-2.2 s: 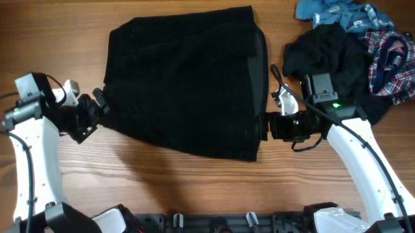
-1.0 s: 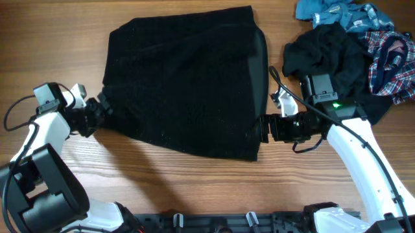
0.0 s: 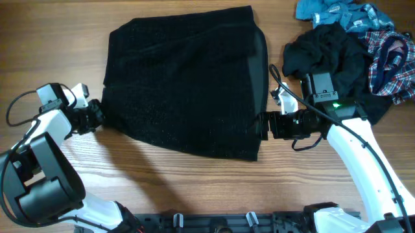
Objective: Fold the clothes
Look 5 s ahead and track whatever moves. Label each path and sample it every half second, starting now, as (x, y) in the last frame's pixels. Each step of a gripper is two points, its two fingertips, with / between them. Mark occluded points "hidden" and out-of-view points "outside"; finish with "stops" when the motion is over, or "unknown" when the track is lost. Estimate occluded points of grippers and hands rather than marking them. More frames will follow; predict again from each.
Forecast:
black shorts: (189, 83) (189, 83) (189, 83) (189, 83) (189, 83) (189, 83) (186, 82) (182, 80) (177, 75) (172, 75) (172, 76)
robot's left gripper: (108, 113)/(108, 113) (109, 113)/(109, 113) (109, 113)/(109, 113) (109, 113)/(110, 113) (110, 113)/(110, 113) (110, 115)/(110, 115) (108, 113)/(108, 113) (97, 106)/(97, 106) (85, 86)/(85, 86) (86, 84)/(86, 84) (93, 70)/(93, 70)
robot's right gripper: (248, 130)/(272, 131) (252, 142)/(278, 149) (249, 148)/(269, 153) (249, 143)/(263, 145) (249, 149)/(258, 150) (246, 150)/(253, 150) (246, 146)/(246, 146) (267, 114)/(267, 114) (288, 74)/(288, 74) (285, 65)/(285, 65) (266, 73)/(266, 73)

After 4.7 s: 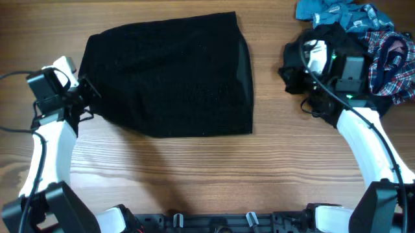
black shorts: (171, 76) (172, 76) (172, 76) (172, 76) (172, 76) (174, 74) (178, 71) stops
robot's left gripper: (95, 81)/(95, 81) (89, 70)/(90, 70) (91, 73)/(92, 73) (100, 77)/(101, 77) (100, 77)/(101, 77) (101, 78)/(101, 78) (101, 77)/(101, 77) (98, 69)/(98, 69) (87, 76)/(110, 64) (83, 74)/(108, 60) (107, 72)/(132, 67)
robot's right gripper: (279, 70)/(279, 70) (256, 77)/(260, 76) (240, 88)/(248, 87) (235, 88)/(243, 86) (231, 89)/(239, 87) (235, 85)/(235, 85) (260, 67)/(260, 67) (264, 71)/(264, 71) (258, 70)/(277, 70) (253, 73)/(273, 70) (242, 84)/(243, 83)

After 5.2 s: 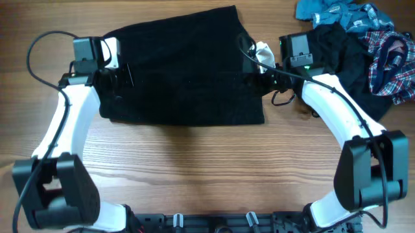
black shorts: (180, 71) (180, 71) (181, 72) (183, 82) (186, 92) (188, 100) (190, 107) stops
robot's left gripper: (128, 75)/(129, 74) (129, 84)/(129, 84) (129, 95)/(129, 95) (131, 109)/(131, 109) (135, 128)/(135, 128) (136, 143)/(137, 143) (131, 143)/(144, 135) (119, 105)/(146, 93) (111, 58)/(138, 53) (103, 57)/(129, 50) (87, 69)/(112, 59)
robot's right gripper: (243, 83)/(243, 82) (240, 90)/(240, 90) (239, 97)/(239, 97) (240, 112)/(240, 112) (243, 127)/(243, 127) (239, 140)/(239, 140) (236, 124)/(236, 124) (221, 79)/(239, 75) (235, 37)/(259, 30) (237, 40)/(259, 33) (239, 45)/(261, 39)

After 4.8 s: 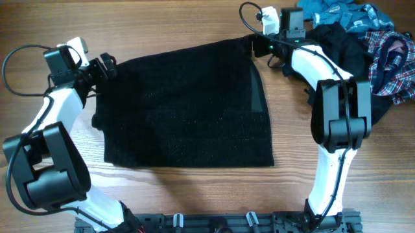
black shorts: (189, 109) (189, 109) (187, 108) (187, 108) (187, 108) (187, 108) (187, 108) (187, 109) (187, 109) (185, 108) (184, 98)
robot's left gripper: (89, 69)/(114, 60) (95, 77)/(118, 67) (110, 68)/(111, 68) (111, 68)/(112, 68) (111, 68)/(112, 68) (111, 67)/(111, 67) (109, 65)/(109, 65) (106, 62)/(106, 62) (103, 62)/(103, 62) (100, 57)/(100, 57) (101, 48)/(101, 48)
robot's right gripper: (239, 43)/(261, 36) (239, 46)/(260, 41) (239, 46)/(260, 41) (242, 43)/(262, 39) (232, 51)/(249, 48) (235, 46)/(238, 45) (244, 50)/(245, 50) (250, 53)/(250, 53) (254, 59)/(254, 59) (252, 53)/(253, 53) (252, 44)/(253, 44)

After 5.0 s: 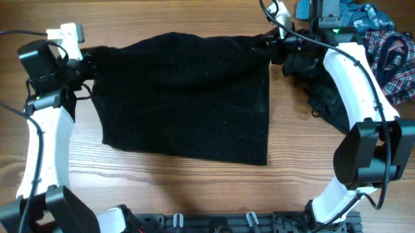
black shorts: (184, 98) (189, 108) (189, 116) (189, 120) (191, 121) stops
robot's left gripper: (101, 48)/(101, 48) (125, 64)/(126, 64) (112, 83)/(112, 83) (99, 84)/(99, 84) (105, 100)/(105, 100) (101, 114)/(101, 114) (98, 128)/(103, 123) (85, 115)/(95, 107) (92, 78)/(104, 71) (145, 101)/(154, 99) (141, 123)/(141, 123)
robot's right gripper: (252, 44)/(253, 44) (248, 67)/(249, 66) (254, 84)/(254, 84) (262, 82)/(263, 81) (260, 103)/(260, 103) (268, 102)/(268, 102) (266, 105)/(275, 108) (266, 99)/(273, 101) (244, 100)/(248, 99) (244, 102)/(244, 102) (242, 104)/(242, 104)

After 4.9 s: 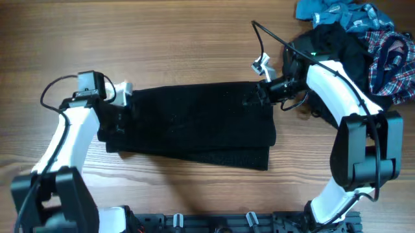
black shorts: (193, 123) (192, 125) (192, 125) (192, 124) (192, 124) (189, 121) (184, 119) (179, 116) (177, 114) stops
robot's left gripper: (146, 118)/(146, 118) (138, 124)/(138, 124) (139, 122)/(139, 122) (140, 120)/(140, 120) (140, 118)/(140, 118) (135, 116)/(135, 116) (128, 107)/(129, 106) (121, 99)/(123, 98) (115, 91)/(116, 90) stops
robot's right gripper: (243, 102)/(244, 102) (232, 110)/(232, 110) (200, 131)/(201, 131) (205, 141)/(206, 141) (230, 128)/(230, 128) (245, 120)/(245, 120) (251, 90)/(260, 93) (253, 101)/(264, 107) (251, 107)/(262, 113) (243, 107)/(255, 112) (238, 110)/(244, 112)

